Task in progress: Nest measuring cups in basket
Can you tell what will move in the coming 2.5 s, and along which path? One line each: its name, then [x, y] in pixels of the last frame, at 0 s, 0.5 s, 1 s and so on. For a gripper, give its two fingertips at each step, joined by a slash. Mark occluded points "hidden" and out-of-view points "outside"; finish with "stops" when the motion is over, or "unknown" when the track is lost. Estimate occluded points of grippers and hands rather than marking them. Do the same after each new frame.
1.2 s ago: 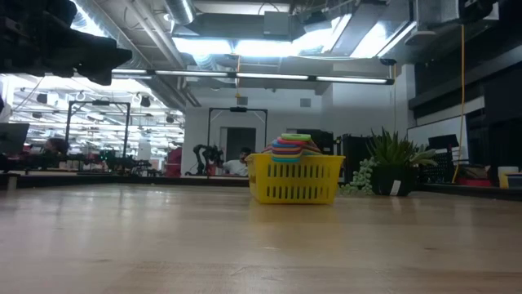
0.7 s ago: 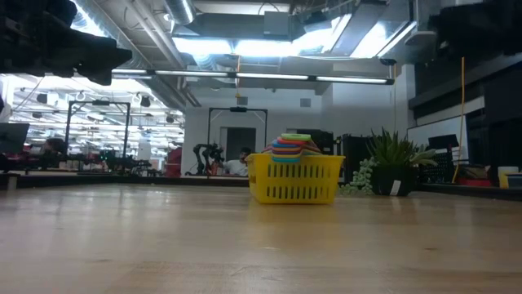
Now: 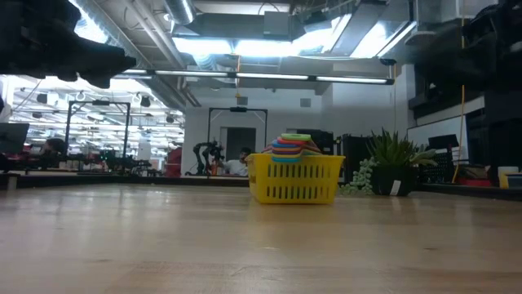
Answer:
robot's left gripper: [134, 58]/[122, 50] [136, 67]/[127, 62] stops
robot's right gripper: [426, 59]/[417, 65] [418, 66]/[410, 71] stops

